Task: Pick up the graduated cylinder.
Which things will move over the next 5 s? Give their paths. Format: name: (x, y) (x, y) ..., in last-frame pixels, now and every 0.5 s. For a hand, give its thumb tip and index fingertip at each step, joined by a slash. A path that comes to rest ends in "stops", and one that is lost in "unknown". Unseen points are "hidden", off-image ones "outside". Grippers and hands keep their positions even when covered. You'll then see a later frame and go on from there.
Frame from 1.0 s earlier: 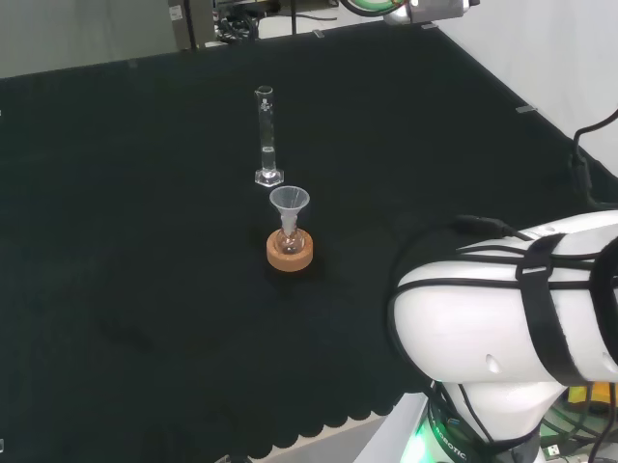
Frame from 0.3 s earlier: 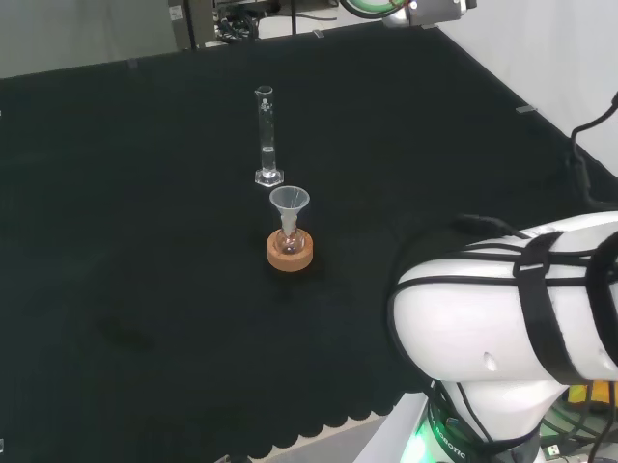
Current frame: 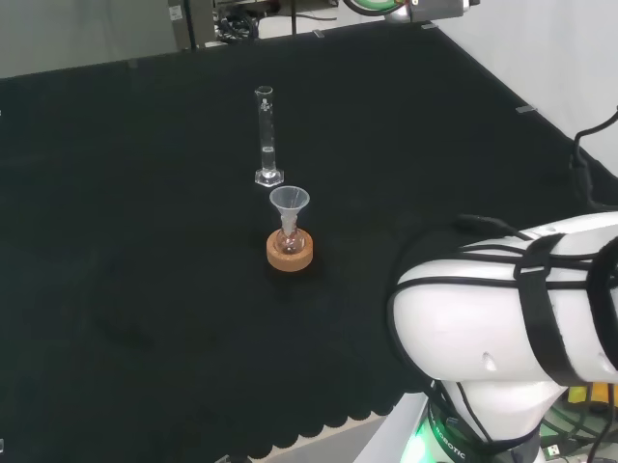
white robot hand: outside outside (315, 12)/(330, 1) (319, 53)/(334, 21) (314, 83)/(328, 51) (324, 59)/(335, 24) (312, 83)/(321, 47) (300, 108)/(306, 69) (293, 122)/(300, 84) (286, 129)/(291, 89) (279, 133)/(282, 93)

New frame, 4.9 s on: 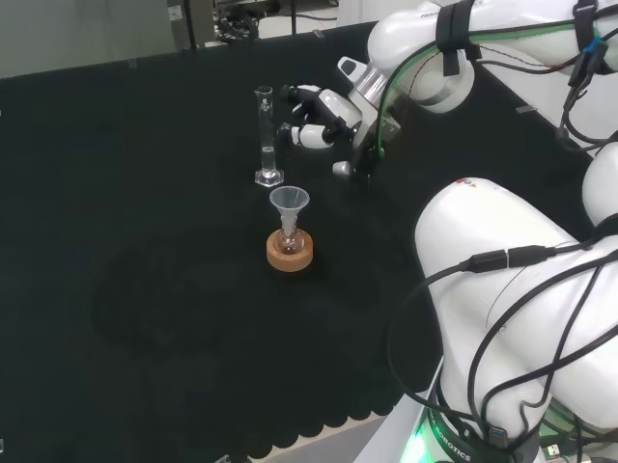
glass graduated cylinder: (267, 137) (267, 137) (267, 137) (267, 137) (267, 137) (267, 137) (267, 137) (267, 137) (270, 134) (272, 131) (280, 126)
white robot hand: (281, 132)/(284, 92) (272, 136)/(273, 96) (267, 141)/(267, 102) (262, 140)/(263, 101) (259, 134)/(261, 99) (251, 139)/(250, 106) (254, 136)/(252, 104) (251, 137)/(250, 106) (254, 133)/(253, 107) (258, 128)/(257, 108) (266, 123)/(265, 106)

